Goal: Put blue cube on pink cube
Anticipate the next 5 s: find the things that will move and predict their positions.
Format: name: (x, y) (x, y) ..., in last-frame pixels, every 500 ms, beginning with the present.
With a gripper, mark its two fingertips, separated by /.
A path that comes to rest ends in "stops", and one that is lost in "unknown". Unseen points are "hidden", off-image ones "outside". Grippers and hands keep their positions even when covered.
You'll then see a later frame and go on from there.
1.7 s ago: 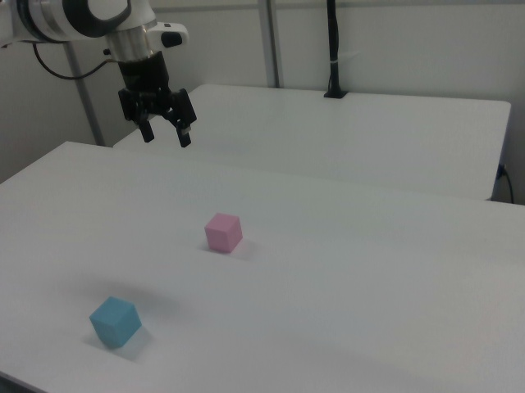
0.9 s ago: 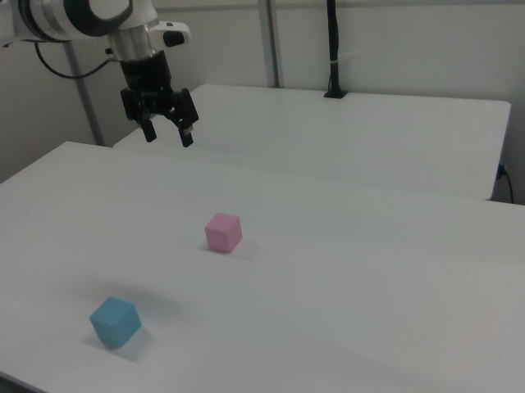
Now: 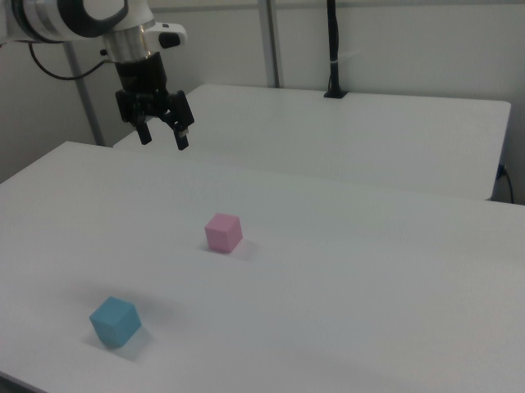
blue cube: (116, 322) (116, 322) (116, 322) (116, 322) (116, 322) (116, 322) (116, 322) (116, 322) (116, 322) (116, 322) (113, 306)
gripper: (184, 149)/(150, 144) (157, 168)/(121, 162) (129, 199)/(92, 192) (112, 241)/(73, 234) (116, 266)/(78, 259) (117, 276)/(79, 268) (120, 284)/(82, 277) (129, 299)/(92, 292) (131, 311)/(94, 305) (131, 317)/(95, 312) (128, 322)/(104, 318)

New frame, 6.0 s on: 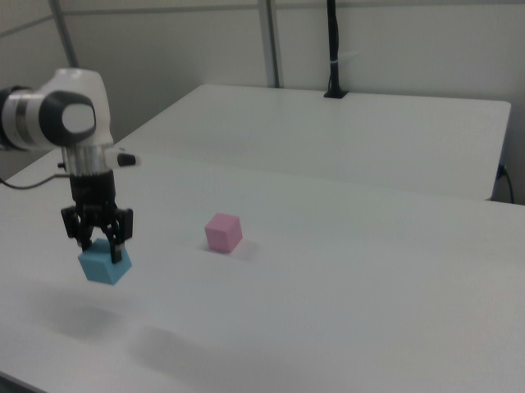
blue cube: (105, 262) (134, 234) (163, 206) (194, 201) (211, 206) (217, 208) stops
gripper: (117, 263)/(92, 261) (108, 212)/(82, 210) (153, 192)/(130, 190) (210, 206)/(187, 203) (224, 212)/(202, 210) (228, 210)/(206, 208) (230, 211)/(207, 209) (227, 213)/(205, 211) (230, 211)/(205, 209) (235, 207)/(201, 204) (226, 167)/(192, 165)

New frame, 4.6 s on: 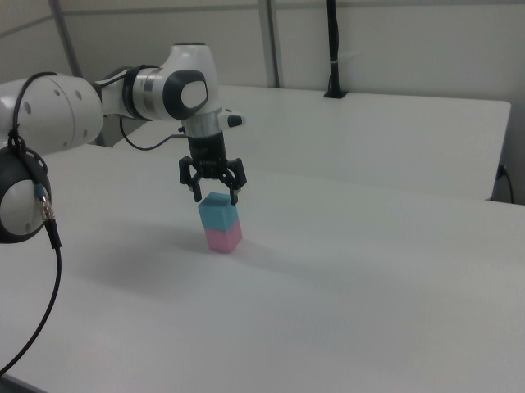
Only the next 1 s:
gripper: (235, 205)/(201, 203) (223, 158)/(188, 156) (191, 139)/(156, 135)

